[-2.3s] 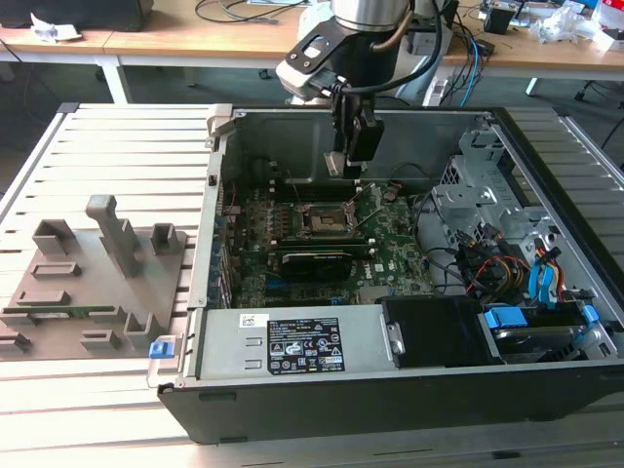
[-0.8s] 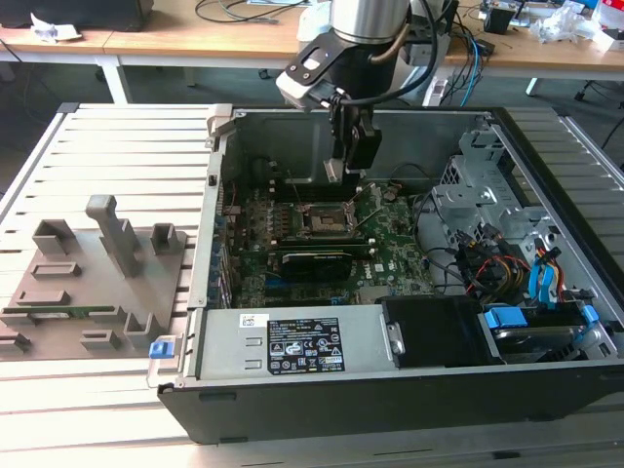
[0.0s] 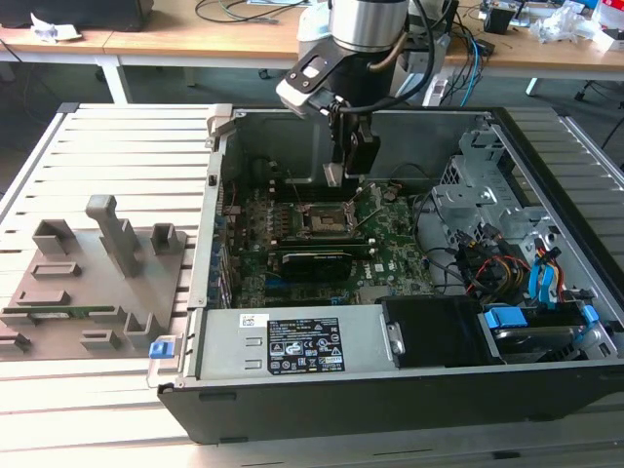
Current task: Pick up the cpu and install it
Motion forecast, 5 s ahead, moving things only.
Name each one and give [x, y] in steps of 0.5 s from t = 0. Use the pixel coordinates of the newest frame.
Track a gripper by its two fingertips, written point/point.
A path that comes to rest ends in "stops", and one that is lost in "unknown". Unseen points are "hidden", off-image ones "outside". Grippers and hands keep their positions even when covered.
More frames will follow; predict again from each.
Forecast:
square silver CPU: [342, 175] [342, 177] [341, 180] [341, 181] [341, 184] [340, 186] [340, 189] [339, 191] [339, 192] stops
black robot gripper: [349, 187]/[346, 165] [349, 190]/[346, 168] [349, 192]/[346, 170] [348, 194]/[345, 172] [348, 196]/[345, 174] [348, 199]/[345, 176] [347, 201]/[344, 179] [347, 203]/[344, 181] [347, 205]/[344, 183] stops

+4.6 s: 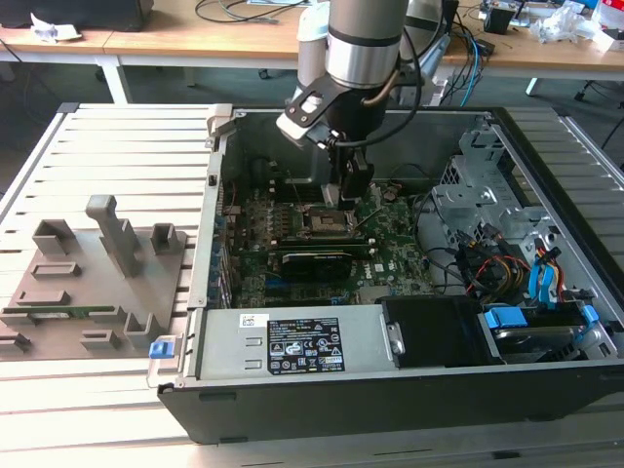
square silver CPU: [338, 195] [336, 196] [334, 199] [334, 202] [333, 206] [332, 211] [331, 212] [330, 214] stops
black robot gripper: [346, 208]/[343, 185] [344, 208]/[341, 186] [341, 212]/[338, 189] [341, 215]/[338, 193] [340, 219]/[337, 197] [339, 223]/[336, 202] [337, 225]/[335, 204] [336, 226]/[334, 205] stops

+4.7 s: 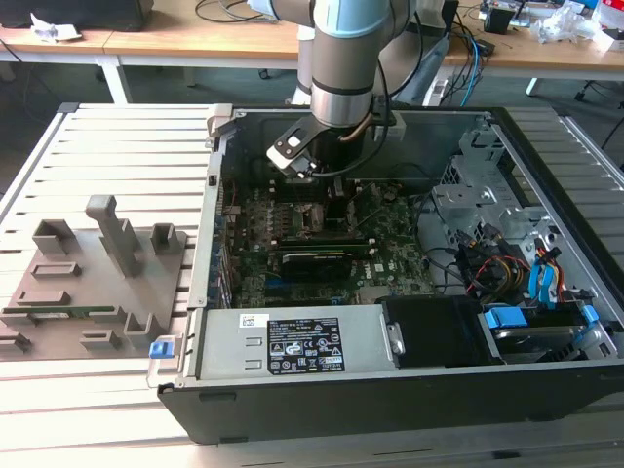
black robot gripper: [332, 228]/[331, 207] [332, 229]/[330, 208] [331, 230]/[330, 208] [331, 231]/[330, 208] [331, 231]/[330, 207] [331, 232]/[330, 207] [330, 216]/[329, 196] [331, 201]/[330, 187] [334, 190]/[333, 178] [338, 179]/[337, 169] [341, 168]/[340, 160]

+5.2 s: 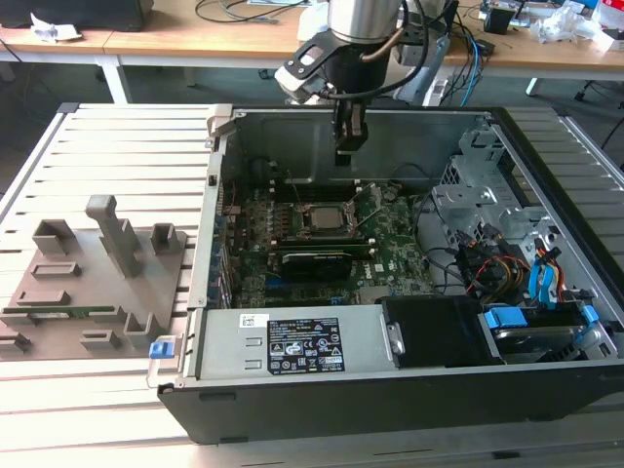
metal CPU socket retention frame: [366, 204] [366, 204] [366, 204] [366, 204] [363, 203] [361, 203] [359, 203] [350, 206] [342, 210] [334, 213] [328, 216]
black robot gripper: [342, 164]/[341, 156] [361, 170]/[360, 162] [381, 175]/[379, 168] [400, 181]/[398, 175] [392, 188]/[390, 181] [384, 194]/[383, 188] [376, 201]/[375, 194] [361, 205]/[360, 198] [345, 210]/[345, 203] [329, 214]/[329, 207] [319, 217]/[319, 210]

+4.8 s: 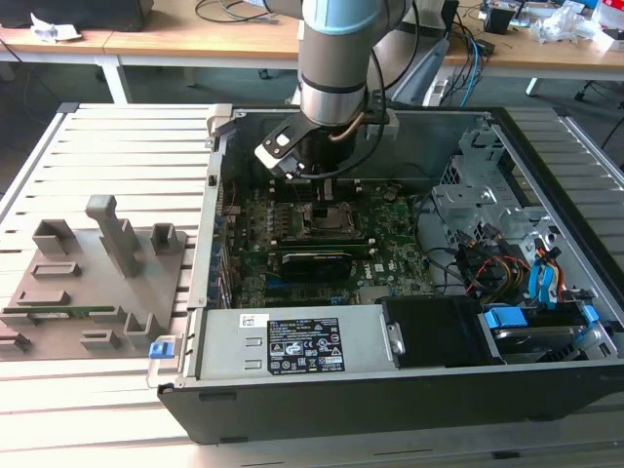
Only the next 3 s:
black robot gripper: [320, 216]/[320, 210] [319, 218]/[319, 211] [317, 220]/[317, 213] [316, 222]/[316, 215] [321, 219]/[321, 212] [329, 211]/[329, 204] [330, 202]/[330, 195]

